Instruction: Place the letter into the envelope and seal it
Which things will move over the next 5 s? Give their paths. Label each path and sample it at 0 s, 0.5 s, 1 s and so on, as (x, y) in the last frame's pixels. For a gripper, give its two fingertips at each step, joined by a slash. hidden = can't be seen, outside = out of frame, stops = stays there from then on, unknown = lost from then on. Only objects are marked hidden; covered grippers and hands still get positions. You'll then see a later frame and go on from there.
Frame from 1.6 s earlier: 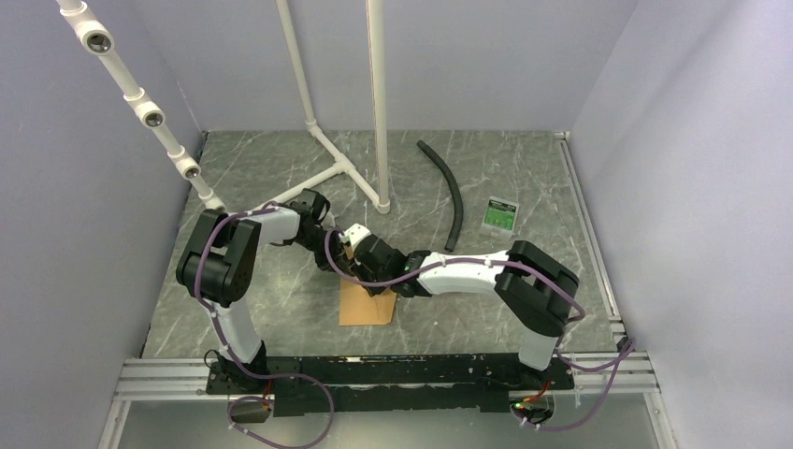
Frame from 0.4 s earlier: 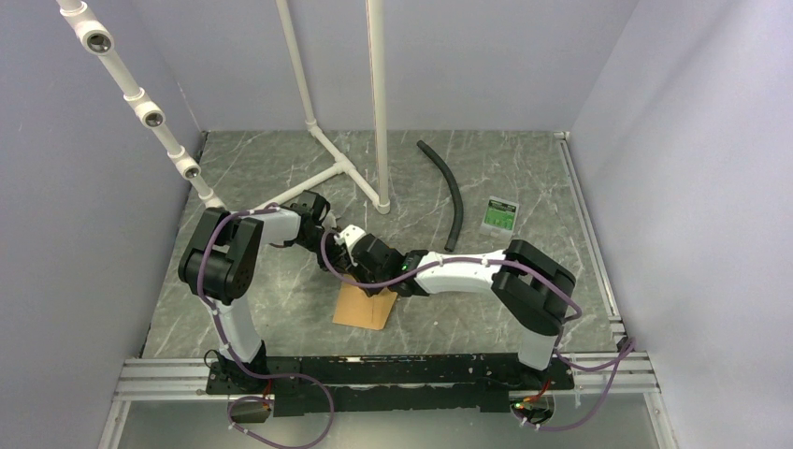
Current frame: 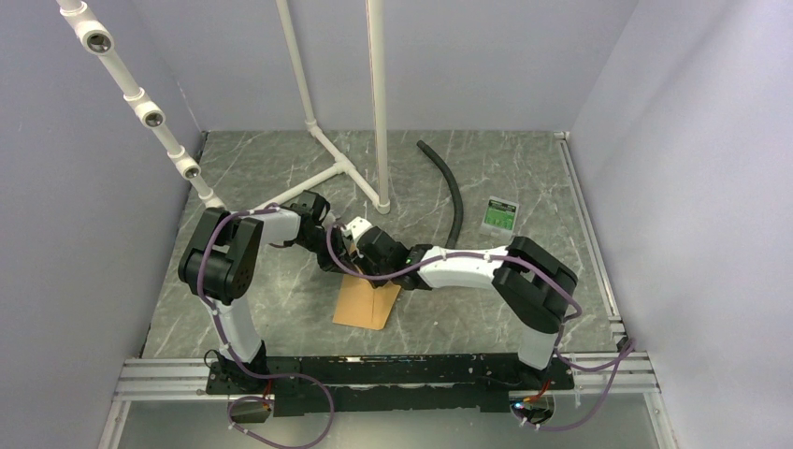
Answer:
green and white glue stick: hidden hidden hidden hidden hidden hidden hidden hidden (434, 251) (471, 259) (482, 252)
robot's left gripper: (357, 275)/(357, 275) (358, 275)/(358, 275) (358, 275)/(358, 275) (358, 275)/(358, 275) (358, 275)/(358, 275) (359, 275)/(359, 275) (359, 274)/(359, 274) (360, 274)/(360, 274) (355, 265)/(370, 256) stops
robot's right gripper: (366, 277)/(371, 272) (365, 293)/(370, 288) (373, 275)/(379, 270) (366, 295)/(371, 290) (364, 277)/(369, 273) (366, 293)/(371, 287) (373, 277)/(379, 273) (378, 251)/(384, 248) (431, 247)/(437, 249) (467, 253)/(470, 258) (477, 247)/(479, 252)

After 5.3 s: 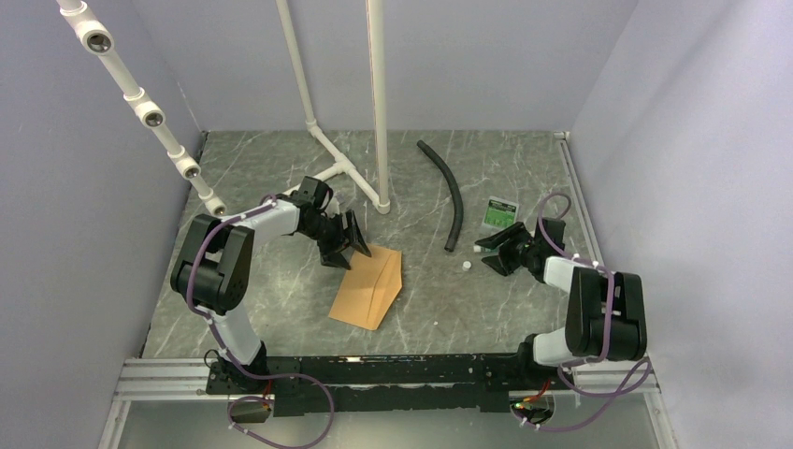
robot's left gripper: (350, 267)/(370, 255) (355, 263)/(364, 258) (355, 283)/(358, 282) stops
robot's right gripper: (478, 242)/(484, 258) (486, 247)/(489, 251) (441, 279)/(441, 279) (405, 283)/(405, 283) (382, 280)/(382, 280) (376, 283)/(376, 283) (367, 284)/(367, 284) (361, 284)/(361, 284) (361, 293)/(362, 293) (362, 300)/(362, 300) (372, 281)/(372, 281)

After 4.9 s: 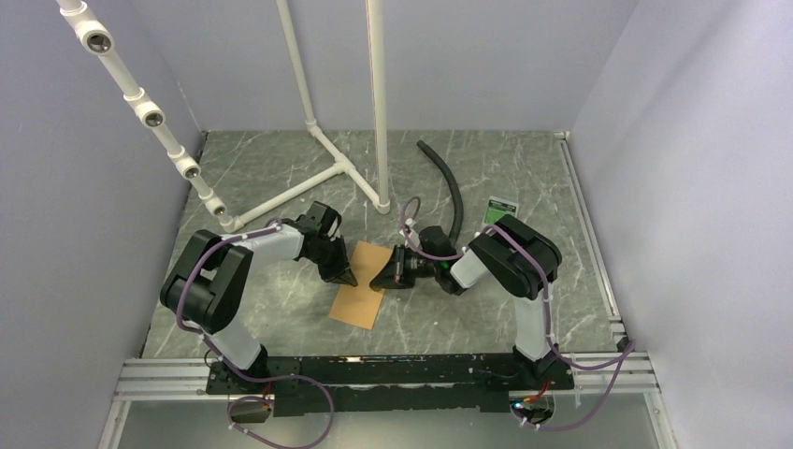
robot's left gripper: (355, 284)/(355, 284) (355, 284)/(355, 284) (355, 284)/(355, 284) (355, 284)/(355, 284) (355, 284)/(355, 284) (355, 284)/(355, 284) (356, 285)/(356, 285) (356, 285)/(356, 285) (356, 285)/(356, 285) (356, 268)/(358, 268) (317, 222)/(346, 220)
robot's right gripper: (370, 285)/(370, 285) (365, 285)/(365, 285) (363, 287)/(364, 287) (364, 281)/(364, 281) (375, 277)/(375, 277) (380, 269)/(381, 269) (362, 284)/(362, 284) (365, 291)/(365, 291) (369, 307)/(369, 307) (375, 272)/(376, 272) (466, 226)/(494, 233)

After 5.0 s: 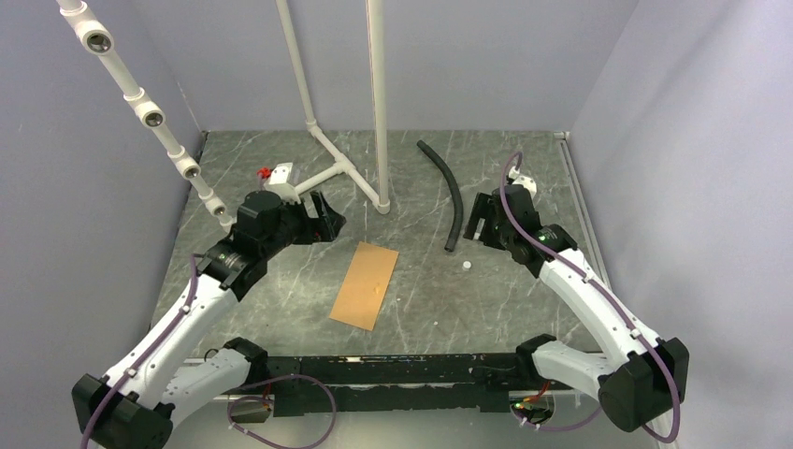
green and white glue stick: hidden hidden (488, 239) (488, 240) (488, 241) (488, 244) (487, 251) (486, 253) (486, 256) (485, 254) (440, 224)
robot's left gripper: (313, 220)/(343, 218) (323, 220)/(353, 221) (344, 218)/(370, 222) (346, 217)/(371, 221) (346, 217)/(371, 220) (345, 217)/(370, 219) (345, 218)/(371, 219) (345, 220)/(371, 221) (343, 224)/(368, 224) (347, 225)/(372, 227) (391, 226)/(407, 229)
robot's right gripper: (468, 228)/(499, 236) (478, 246)/(499, 253) (479, 246)/(496, 252) (489, 241)/(509, 251) (489, 233)/(507, 245) (490, 236)/(508, 248) (488, 241)/(506, 249) (487, 248)/(504, 261) (489, 247)/(500, 264) (492, 249)/(494, 251) (427, 211)/(430, 211)

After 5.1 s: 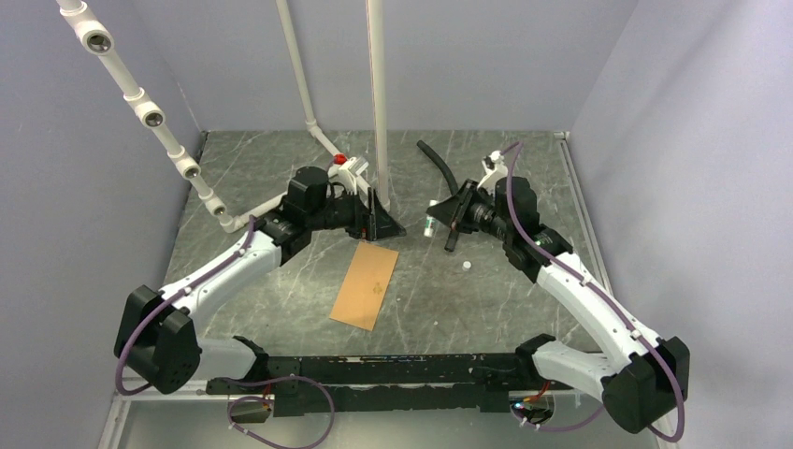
green and white glue stick: (431, 218) (408, 221) (405, 224) (404, 226) (402, 230) (400, 232) (398, 210) (397, 213) (400, 222) (400, 217) (393, 201)
robot's left gripper: (387, 226)/(404, 230) (406, 223)/(413, 225) (412, 228)/(413, 228) (409, 233)/(411, 234) (409, 235)/(410, 237) (408, 234)/(409, 236) (401, 212)/(403, 213) (402, 219)/(404, 220) (405, 228)/(406, 229) (405, 228)/(405, 230) (397, 209)/(399, 210)
robot's right gripper: (432, 210)/(435, 210) (406, 214)/(409, 213) (400, 210)/(408, 209) (399, 207)/(410, 207) (400, 212)/(401, 212) (392, 215)/(398, 205) (391, 191)/(405, 194) (392, 190)/(400, 192) (394, 198)/(396, 198) (388, 183)/(397, 177) (387, 171)/(407, 175)

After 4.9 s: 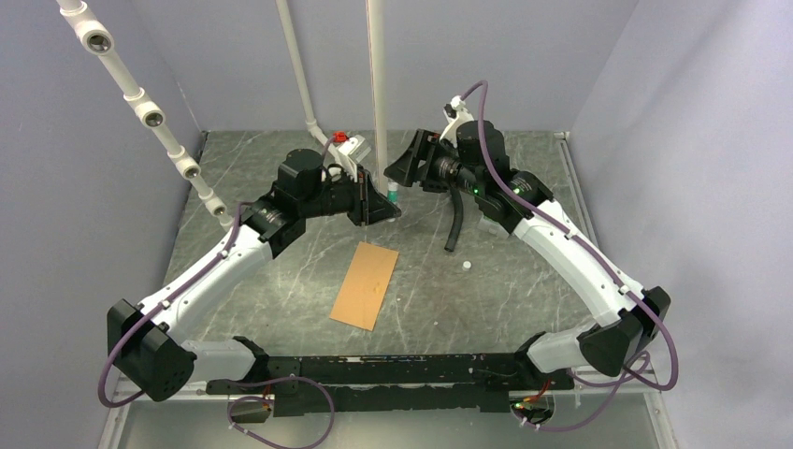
green and white glue stick: (393, 201) (392, 202) (396, 216) (396, 227) (393, 211) (394, 213) (397, 222) (396, 224) (375, 184) (362, 160) (363, 159)
robot's left gripper: (397, 209)/(399, 211) (396, 207)/(398, 209) (398, 215)/(400, 216) (403, 238)/(403, 241) (402, 215)/(403, 218) (401, 219)/(402, 222) (402, 239)/(401, 244) (405, 226)/(405, 228) (386, 193)/(390, 193) (371, 164)/(374, 162) (372, 168)/(376, 165)
robot's right gripper: (387, 171)/(408, 175) (381, 181)/(395, 182) (386, 188)/(388, 187) (392, 214)/(391, 210) (385, 190)/(394, 185) (386, 196)/(388, 193) (392, 218)/(391, 213) (392, 208)/(392, 204) (394, 191)/(413, 183) (369, 199)/(393, 189) (364, 178)/(378, 174)

